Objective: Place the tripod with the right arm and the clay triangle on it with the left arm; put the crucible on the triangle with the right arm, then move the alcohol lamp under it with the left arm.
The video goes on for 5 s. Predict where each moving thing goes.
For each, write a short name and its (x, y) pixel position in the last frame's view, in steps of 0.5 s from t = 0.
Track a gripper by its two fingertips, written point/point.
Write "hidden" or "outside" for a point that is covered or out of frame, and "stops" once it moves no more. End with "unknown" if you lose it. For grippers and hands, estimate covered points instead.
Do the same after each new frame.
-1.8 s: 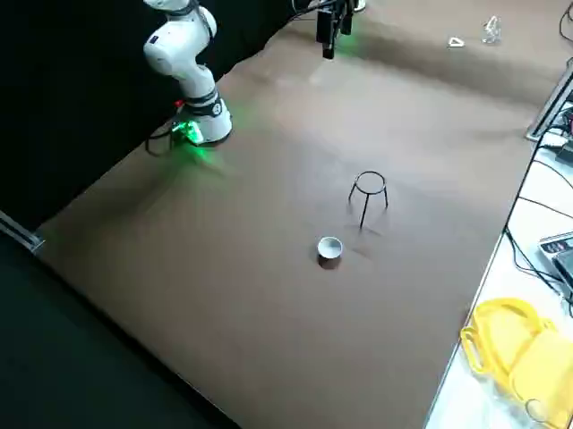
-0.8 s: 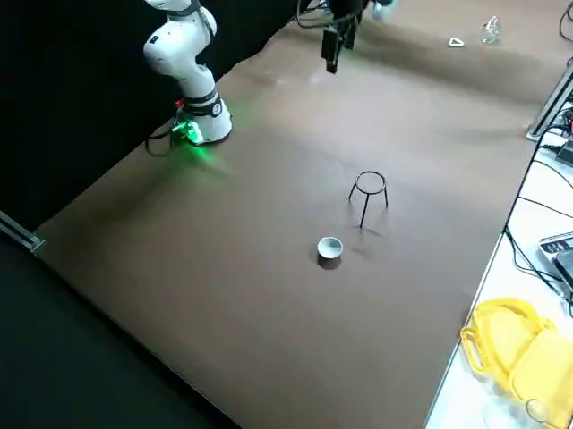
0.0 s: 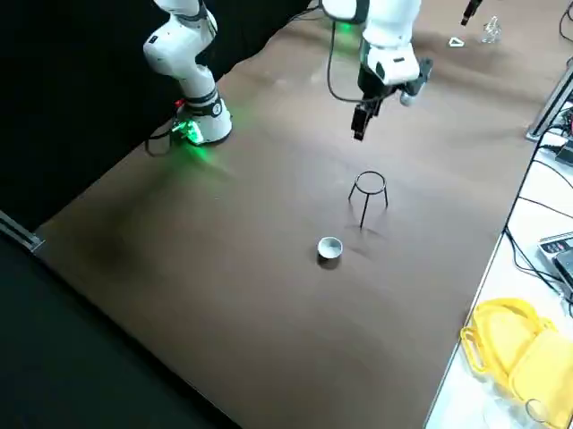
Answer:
black metal tripod: (368, 196) (368, 196) (368, 196) (368, 196) (368, 196) (374, 186) (381, 175) (387, 163) (403, 113) (408, 83) (418, 78)
white clay triangle: (456, 43) (456, 43) (456, 43) (456, 43) (457, 42) (460, 37) (462, 31) (464, 25) (472, 5) hidden hidden
left gripper: (358, 139)/(373, 115) (357, 175)/(372, 152) (361, 190)/(369, 175) (361, 197)/(367, 187) (360, 202)/(365, 196) (366, 193)/(370, 187) (372, 182)/(376, 177) (379, 171)/(383, 166) (395, 118)/(399, 112) (400, 84)/(404, 78) (409, 78)/(412, 74)
right gripper: (463, 25)/(471, 16) (458, 35)/(472, 28) (457, 40)/(473, 34) (457, 41)/(469, 38) (458, 41)/(464, 40) (460, 36)/(465, 35) (462, 29)/(467, 28) (465, 23)/(468, 22) outside outside outside

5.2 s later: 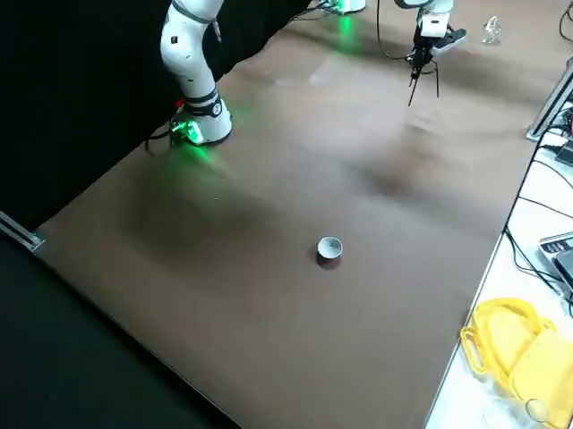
left gripper: (414, 79)/(415, 74) (411, 73)/(413, 69) (408, 72)/(415, 68) (406, 72)/(418, 67) (410, 84)/(423, 78) (414, 100)/(425, 93) (389, 159)/(399, 145) (364, 215)/(374, 196) (340, 244)/(353, 224) (327, 261)/(340, 241) (323, 264)/(336, 245)
right gripper: outside outside outside outside outside outside outside (421, 51)/(424, 52) (418, 56)/(422, 57) (418, 59)/(422, 59) (440, 42)/(443, 43)

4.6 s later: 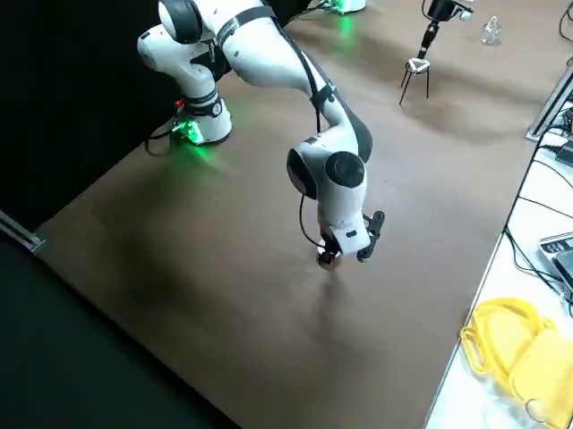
white ceramic crucible: (329, 248) (329, 248) (329, 248) (342, 234) (367, 174) (396, 98) (405, 77) (413, 56) (418, 49) (418, 57) (418, 58)
left gripper: (324, 265)/(338, 245) (322, 264)/(335, 245) (321, 264)/(333, 246) (335, 251)/(345, 233) (362, 192)/(372, 174) (392, 114)/(402, 97) (399, 91)/(410, 75) (406, 67)/(417, 54) (410, 58)/(421, 45) (410, 65)/(421, 53) (410, 66)/(421, 55)
right gripper: (418, 59)/(422, 60) (445, 38)/(449, 39) (472, 16)/(475, 18) outside outside outside outside outside outside (495, 13)/(519, 15) (484, 22)/(510, 24)

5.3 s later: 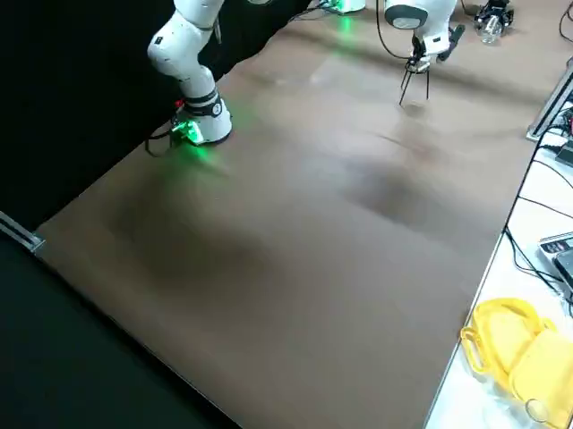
glass alcohol lamp: (491, 31) (491, 31) (490, 32) (489, 33) (483, 38) (461, 52) (449, 61) (438, 70) (433, 73) (429, 76) (425, 78)
left gripper: (410, 67)/(421, 55) (410, 68)/(421, 56) (410, 69)/(421, 57) (410, 70)/(423, 58) (411, 71)/(424, 58) (411, 72)/(424, 55) (387, 64)/(399, 48) (362, 54)/(373, 41) (357, 53)/(370, 35) (354, 53)/(369, 31) (352, 53)/(368, 30)
right gripper: (476, 28)/(504, 30) (476, 32)/(500, 35) (476, 34)/(498, 38) (477, 36)/(498, 39) (471, 40)/(492, 44) (449, 54)/(469, 60) (438, 64)/(457, 69) (428, 73)/(447, 78) (423, 76)/(442, 81) (419, 78)/(438, 84) (415, 80)/(434, 86)

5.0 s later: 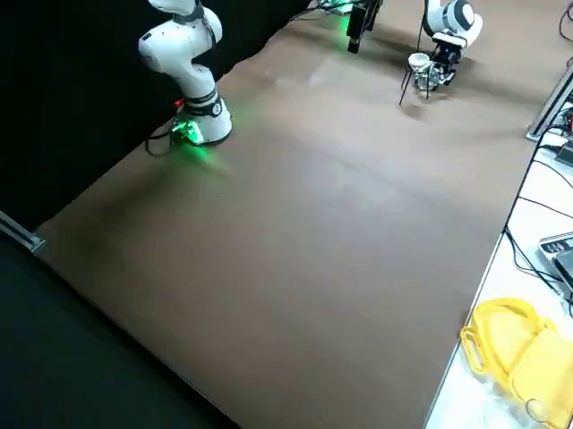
left gripper: (352, 53)/(368, 30) (356, 45)/(371, 24) (359, 38)/(374, 18) stops
right gripper: (415, 80)/(434, 86) (413, 82)/(432, 87) (411, 84)/(430, 89) (410, 84)/(432, 90) (410, 84)/(436, 90) (415, 82)/(441, 89) (419, 81)/(446, 88) (421, 80)/(446, 87) (421, 79)/(444, 86) (420, 79)/(441, 86) (417, 81)/(437, 87)

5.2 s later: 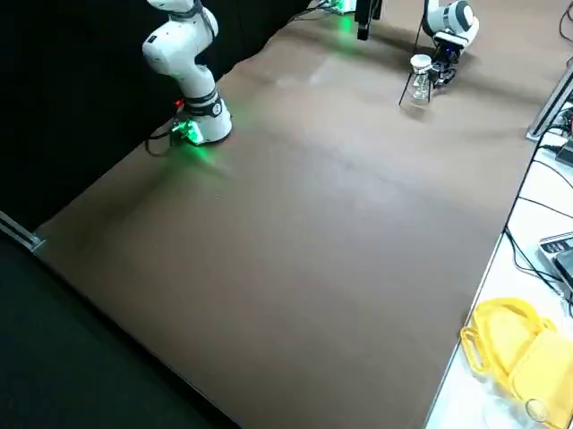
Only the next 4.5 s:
left gripper: (362, 39)/(376, 20) (362, 40)/(376, 20) (362, 40)/(376, 20) (362, 40)/(376, 21) (360, 41)/(375, 21) (359, 42)/(374, 21) (352, 44)/(368, 22) (346, 46)/(363, 22) stops
right gripper: (416, 81)/(435, 88) (415, 82)/(433, 88) (414, 82)/(431, 88) (413, 82)/(430, 88) (411, 82)/(430, 88) (409, 82)/(431, 88) (412, 80)/(435, 86) (415, 78)/(439, 85) (439, 53)/(459, 64) (462, 28)/(479, 44)

